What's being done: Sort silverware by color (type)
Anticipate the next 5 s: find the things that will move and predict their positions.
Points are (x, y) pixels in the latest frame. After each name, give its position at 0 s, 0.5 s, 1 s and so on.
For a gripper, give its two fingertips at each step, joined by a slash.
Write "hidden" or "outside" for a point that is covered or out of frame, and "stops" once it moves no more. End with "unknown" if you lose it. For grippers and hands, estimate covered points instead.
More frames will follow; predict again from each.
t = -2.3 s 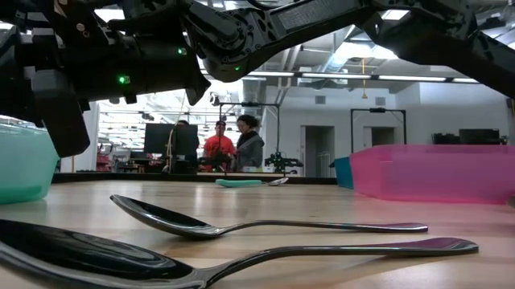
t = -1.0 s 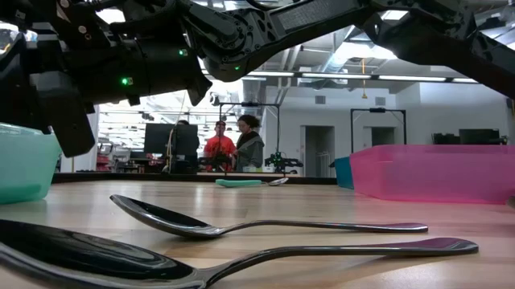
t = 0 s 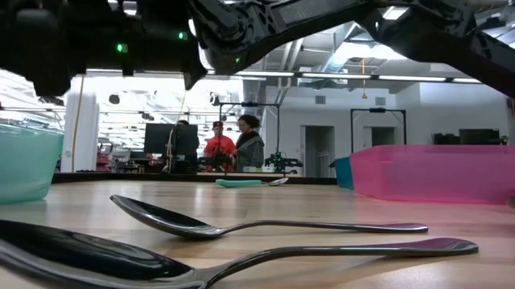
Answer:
robot's right gripper: outside outside (117, 34)/(120, 30) (193, 136)/(193, 131) (253, 179)/(249, 175) (250, 175)/(245, 172) (248, 175)/(241, 171) (247, 174)/(240, 171) stops

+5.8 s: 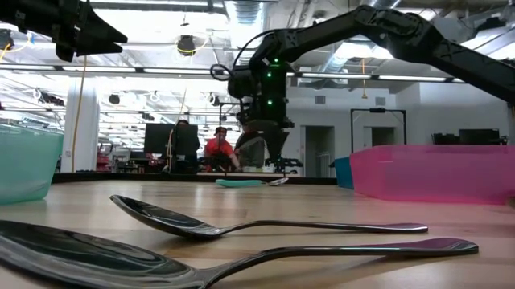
robot's right gripper: (274, 163)/(274, 163) (233, 152)/(233, 152) (245, 65)/(245, 65) (291, 34)/(291, 34) outside outside (266, 84)/(266, 84) (282, 154)/(283, 154) (292, 173)/(292, 173) stops

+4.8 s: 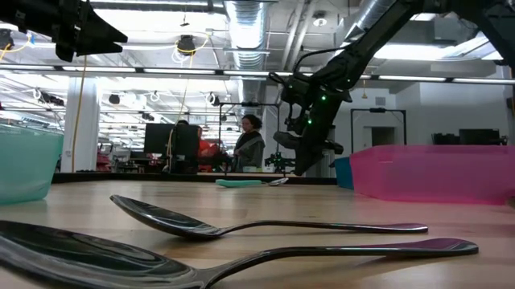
spoon with green handle: (249, 183) (249, 183) (249, 183) (249, 183) (250, 183) (252, 183) (257, 184) (242, 143) (200, 95) (178, 72) (172, 68)
robot's left gripper: (122, 50)/(127, 43) (134, 37)/(139, 26) (182, 62)/(189, 55) (220, 121)/(230, 117) (238, 169)/(250, 172) (242, 194)/(249, 197) (247, 191)/(248, 191) (235, 144)/(236, 144) (194, 91)/(195, 91) (177, 71)/(179, 72) (173, 70)/(175, 71)
robot's right gripper: (296, 176)/(296, 176) (274, 130)/(275, 130) (293, 22)/(294, 23) outside (305, 22)/(305, 23) (305, 21)/(305, 22) (307, 20)/(307, 21) (327, 35)/(327, 35) (294, 61)/(298, 65) (205, 61)/(217, 77) (193, 40)/(204, 58)

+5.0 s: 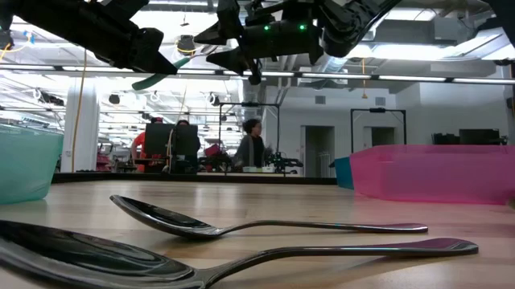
spoon with green handle: (171, 68) (172, 73) (195, 84) (159, 80) (56, 13) (3, 27) hidden (2, 114) hidden hidden hidden
robot's left gripper: (173, 70)/(175, 71) (174, 72)/(176, 72) (177, 55)/(185, 56) outside outside outside outside outside outside outside outside
robot's right gripper: (193, 39)/(205, 58) (202, 55)/(203, 57) (217, 62)/(218, 64) (188, 47)/(189, 49) outside outside outside outside outside (69, 34)/(82, 52) (226, 42)/(229, 57)

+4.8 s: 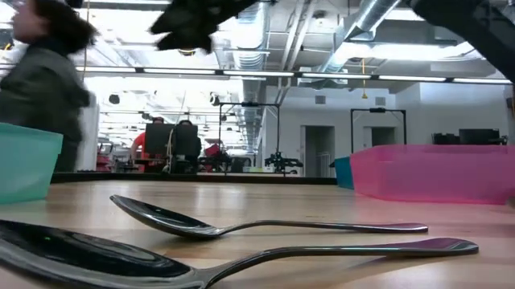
robot's left gripper: outside (123, 6)/outside (123, 7)/outside (126, 16)/(125, 3) stops
robot's right gripper: (147, 31)/(154, 46) (306, 21)/(299, 43) outside outside outside outside/(506, 203) outside outside outside outside outside

